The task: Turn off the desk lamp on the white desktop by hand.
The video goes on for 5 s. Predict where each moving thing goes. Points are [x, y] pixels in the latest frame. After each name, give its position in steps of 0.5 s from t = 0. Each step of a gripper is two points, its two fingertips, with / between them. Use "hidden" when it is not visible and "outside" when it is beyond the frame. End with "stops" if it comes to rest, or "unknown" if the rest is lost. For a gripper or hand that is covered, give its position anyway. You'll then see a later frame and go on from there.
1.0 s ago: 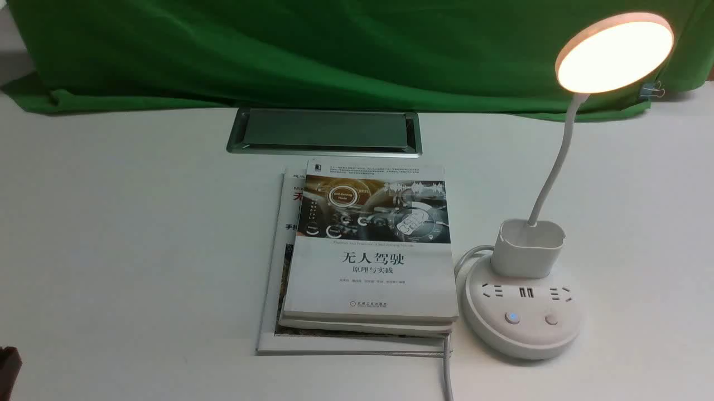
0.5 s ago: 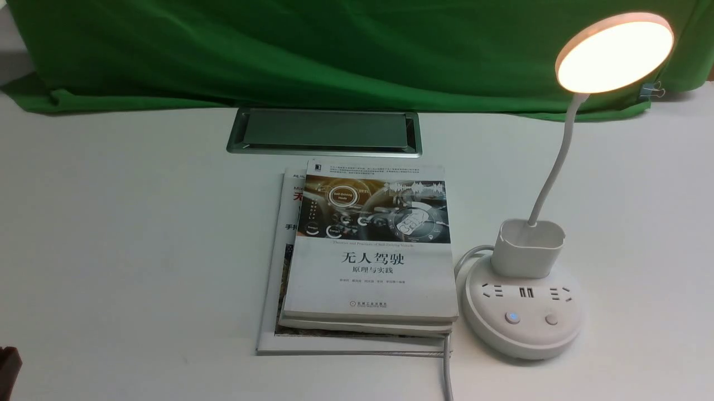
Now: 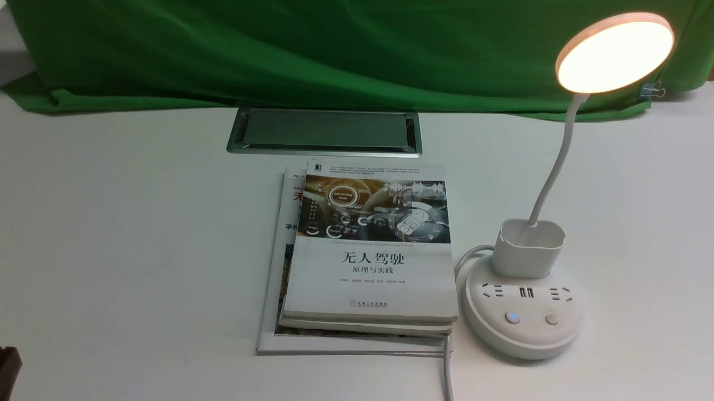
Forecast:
robot's right gripper: outside outside outside [620, 304]/[624, 304] [552, 309]/[555, 308] [548, 311]/[552, 311] [554, 287]/[558, 287] [553, 314]/[556, 314] [555, 295]/[558, 294] [547, 315]/[550, 315] [592, 320]/[595, 319]

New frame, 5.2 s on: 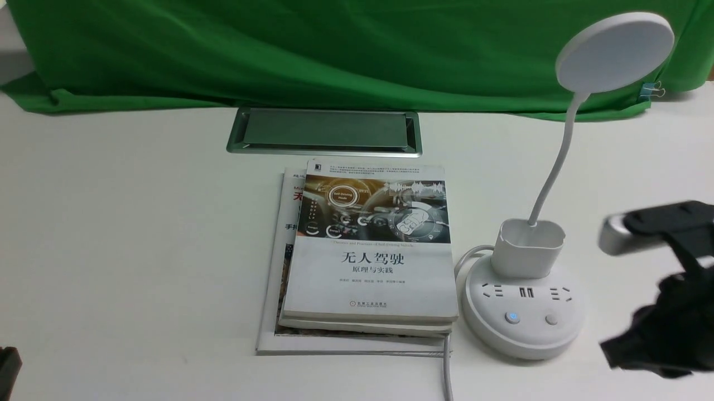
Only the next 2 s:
robot's right gripper: [622, 351]/[625, 350] [661, 270]/[665, 269] outside stops

